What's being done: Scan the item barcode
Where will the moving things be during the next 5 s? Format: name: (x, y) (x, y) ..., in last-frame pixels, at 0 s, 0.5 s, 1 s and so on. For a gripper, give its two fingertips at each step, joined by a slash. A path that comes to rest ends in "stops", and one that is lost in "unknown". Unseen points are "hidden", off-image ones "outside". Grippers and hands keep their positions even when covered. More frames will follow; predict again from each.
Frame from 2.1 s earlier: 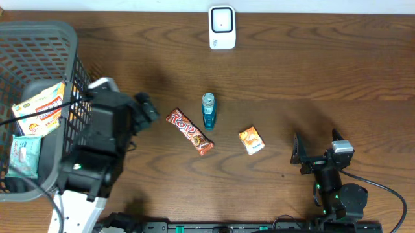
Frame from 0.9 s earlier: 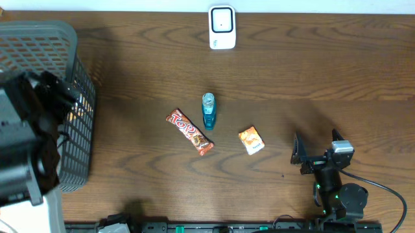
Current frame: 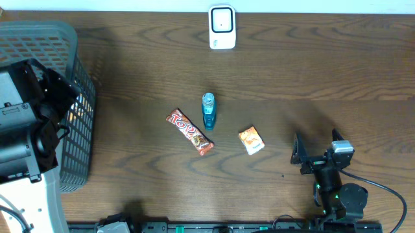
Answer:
robot's left gripper: (33, 117)/(60, 82) (5, 132)/(26, 90) (4, 145)/(18, 102) (10, 156)/(16, 114) (15, 158)/(22, 118) (23, 157)/(31, 121) (21, 169)/(33, 138) (13, 162)/(36, 135) (30, 159)/(52, 143) (37, 157)/(38, 156) (11, 126)/(12, 126)

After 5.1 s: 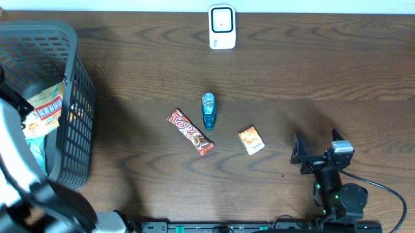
teal wipes packet: (29, 155) (29, 155) (29, 155) (27, 153) hidden hidden (89, 60) (144, 79) (160, 101) (164, 107) (167, 113)
robot's left gripper: (3, 122)/(5, 120) (10, 152)/(39, 130) (28, 158)/(51, 143) (33, 156)/(34, 155) (9, 141)/(11, 140) outside/(0, 86) (99, 63)/(101, 62) (153, 79)/(154, 79) (169, 96)/(170, 96) (170, 105)/(172, 105) (172, 107)/(173, 108)

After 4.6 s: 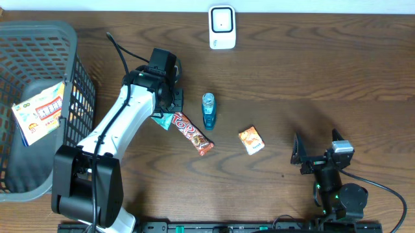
teal wipes packet: (165, 108) (168, 115) (166, 118) (164, 120) stops
robot's left gripper: (170, 105)/(172, 105) (175, 112)/(176, 112) (171, 120)/(187, 122) (153, 114)/(183, 117) (106, 92)/(147, 90) (56, 107)/(99, 92) (57, 105)/(99, 90) (31, 106)/(77, 85) outside/(35, 86) outside/(20, 94) outside/(26, 93)

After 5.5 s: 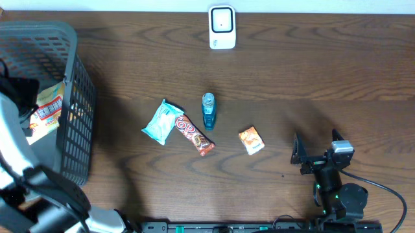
yellow snack bag: (41, 113) (43, 109) (42, 100) (35, 89) (35, 68) (55, 45) (123, 48) (182, 52) (202, 58) (224, 74) (231, 93)
robot's left gripper: (26, 128)/(31, 94) (62, 131)/(60, 103) (58, 111)/(58, 110) (22, 90)/(22, 88) (10, 80)/(11, 77) (71, 51)/(72, 49) (137, 50)/(140, 49) (188, 60)/(191, 60) (203, 67)/(205, 67) (220, 79)/(222, 79) (226, 99)/(228, 99)

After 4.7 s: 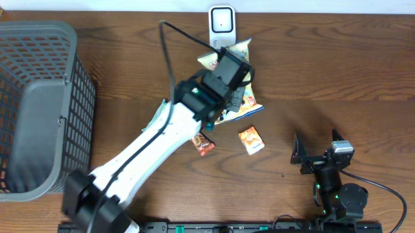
yellow snack bag: (231, 82) (231, 100) stops
small blue bottle: (208, 111) hidden (204, 90) hidden (204, 90) stops
robot's left gripper: (226, 88)/(228, 88) (227, 101)/(229, 101) (219, 99)/(242, 106) (228, 82)/(261, 95) (57, 11)/(125, 3) outside outside outside outside outside outside/(20, 217)

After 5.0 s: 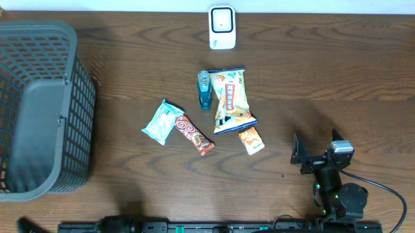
grey plastic basket: (41, 110) (41, 109) (39, 106) (36, 102) stops
robot's left gripper: outside/(20, 217) (16, 183)/(64, 160) (47, 161)/(83, 140) (62, 162)/(95, 142) (77, 190)/(109, 170) stops
robot's right gripper: (297, 132)/(331, 130) (297, 132)/(331, 130) (297, 132)/(331, 130) (297, 132)/(331, 130) (297, 132)/(331, 130) (297, 132)/(331, 130) (297, 132)/(331, 130) (297, 132)/(331, 130) (293, 133)/(329, 120) (288, 108)/(317, 101) (268, 93)/(287, 91)

